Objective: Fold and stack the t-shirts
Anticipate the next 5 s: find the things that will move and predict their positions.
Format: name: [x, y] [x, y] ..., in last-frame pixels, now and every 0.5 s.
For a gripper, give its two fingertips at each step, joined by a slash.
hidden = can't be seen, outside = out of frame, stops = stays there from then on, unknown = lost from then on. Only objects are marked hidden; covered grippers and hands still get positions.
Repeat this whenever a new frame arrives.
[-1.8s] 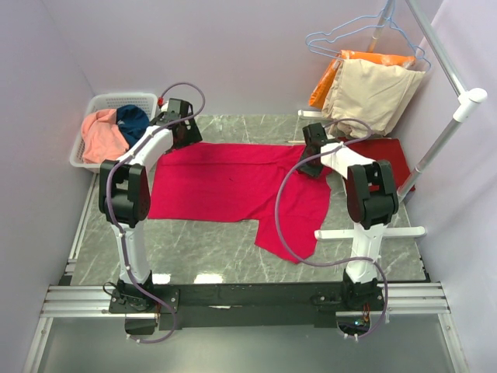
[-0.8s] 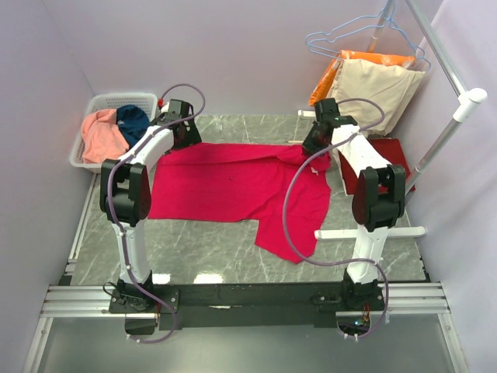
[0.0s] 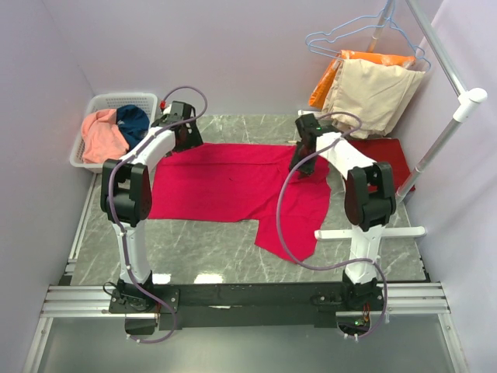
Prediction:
robot's left gripper: [173, 154]/[195, 146] [173, 160]/[195, 153] [173, 161]/[195, 153] [174, 161]/[196, 153] [174, 161]/[196, 153] [178, 161]/[201, 154] [185, 161]/[207, 155] stops
robot's right gripper: [291, 175]/[298, 178] [286, 180]/[290, 181] [290, 179]/[290, 179] [286, 174]/[286, 174] [272, 178]/[273, 178] [300, 168]/[304, 170] [315, 182]/[320, 184] [314, 181]/[325, 185] [315, 180]/[322, 184] [317, 184]/[317, 184] [319, 175]/[319, 175]

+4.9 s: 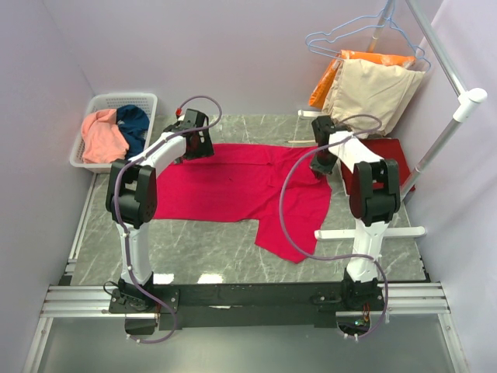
robot's left gripper: [184, 162]/[207, 156] [184, 162]/[207, 156] [183, 164]/[206, 159] [182, 168]/[204, 162] [175, 163]/[196, 155] [174, 161]/[196, 154] [152, 186]/[174, 175] [141, 213]/[156, 200] [144, 221]/[154, 211] [144, 214]/[154, 204] [145, 207]/[154, 198]
robot's right gripper: [319, 178]/[319, 178] [318, 175]/[320, 176] [315, 177]/[319, 179] [306, 178]/[310, 179] [308, 172]/[310, 173] [312, 164]/[318, 166] [322, 144]/[332, 149] [309, 172]/[319, 175] [309, 173]/[317, 176] [308, 175]/[317, 177] [305, 172]/[312, 174]

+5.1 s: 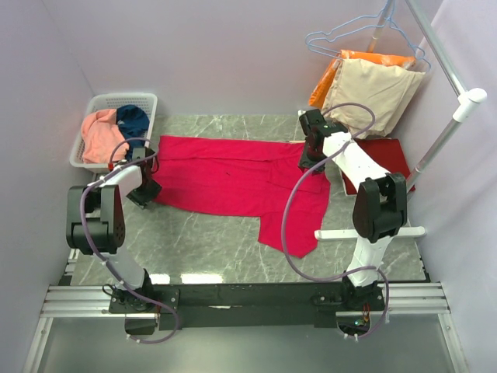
bright red t-shirt: [247, 186] [247, 186] [247, 186] [247, 185] [246, 186] [243, 185] [241, 184] [240, 184] [240, 187] [240, 193] [239, 188]
robot's left gripper: [145, 207]/[154, 197] [149, 201]/[155, 195] [152, 197]/[152, 197] [146, 191]/[146, 191] [148, 201]/[148, 201] [142, 197]/[142, 197] [134, 195]/[134, 195] [136, 196]/[136, 196] [136, 199]/[136, 199] [144, 218]/[144, 218] [145, 201]/[145, 201]
robot's right gripper: [305, 171]/[312, 174] [305, 172]/[310, 174] [304, 172]/[308, 173] [303, 191]/[310, 192] [301, 232]/[308, 233] [303, 251]/[309, 252] [300, 247]/[307, 249] [302, 244]/[302, 244] [314, 229]/[314, 229] [325, 232]/[325, 232] [328, 205]/[328, 205]

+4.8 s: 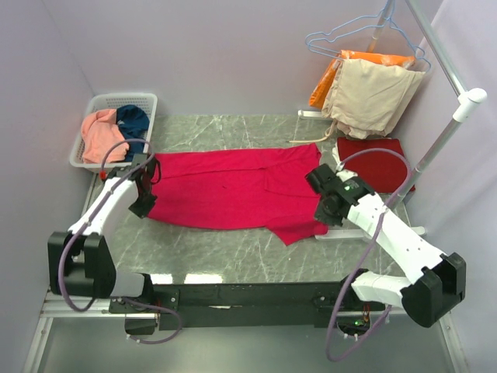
bright red t-shirt: [240, 192] [238, 182] [237, 177] stops
robot's left gripper: [144, 215]/[144, 215] [147, 186]/[147, 186] [149, 178]/[149, 178] [147, 176]/[156, 168] [157, 163]/[169, 153] [164, 179]/[177, 171] stops
robot's right gripper: [325, 221]/[325, 221] [323, 187]/[323, 187] [318, 163]/[318, 163] [309, 143]/[314, 146] [305, 161]/[310, 164] [280, 178]/[286, 180] [282, 182]/[288, 184] [283, 188]/[290, 190] [285, 190]/[286, 190] [286, 188]/[286, 188] [281, 171]/[281, 171]

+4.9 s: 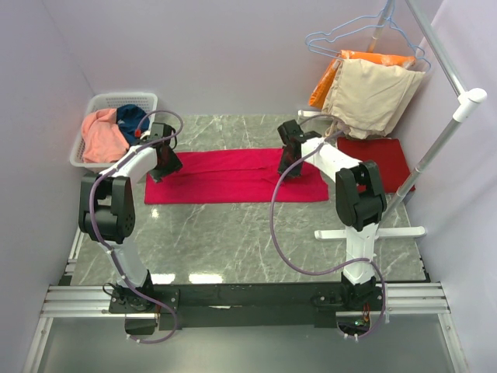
robot's left gripper: [163, 180]/[176, 171] [162, 179]/[176, 171] [162, 182]/[176, 173] [163, 185]/[176, 177] [165, 186]/[179, 178] [165, 183]/[179, 175] [166, 183]/[179, 176] [166, 183]/[179, 175] [166, 182]/[180, 174] [172, 171]/[188, 164] [171, 176]/[187, 168]
robot's right gripper: [283, 180]/[283, 180] [270, 166]/[271, 167] [266, 147]/[269, 148] [284, 155]/[287, 155] [294, 167]/[297, 168] [297, 173]/[299, 173] [296, 170]/[298, 171] [294, 160]/[295, 160] [286, 143]/[287, 143] [293, 166]/[298, 168] [295, 169]/[299, 171]

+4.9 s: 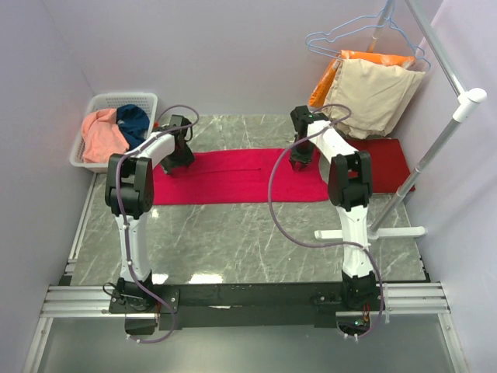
bright red t-shirt: [237, 176] [233, 183] [231, 187] [230, 189] [230, 189] [229, 189] [211, 183] [199, 179] stops
robot's left gripper: [171, 175]/[187, 168] [168, 190]/[185, 183] [166, 204]/[184, 197] [187, 170]/[205, 164] [246, 158]/[263, 163] [258, 160]/[276, 168] [231, 146]/[251, 150] [198, 137]/[219, 136] [161, 93]/[186, 86] [137, 134]/[161, 126] [125, 126]/[150, 113]
robot's right gripper: [295, 169]/[299, 170] [292, 166]/[296, 167] [286, 150]/[290, 152] [299, 117]/[305, 119] [320, 149]/[326, 151] [333, 163]/[338, 165] [325, 165]/[329, 167] [288, 182]/[292, 183] [228, 205]/[233, 203] [196, 214]/[201, 211] [189, 223]/[193, 219]

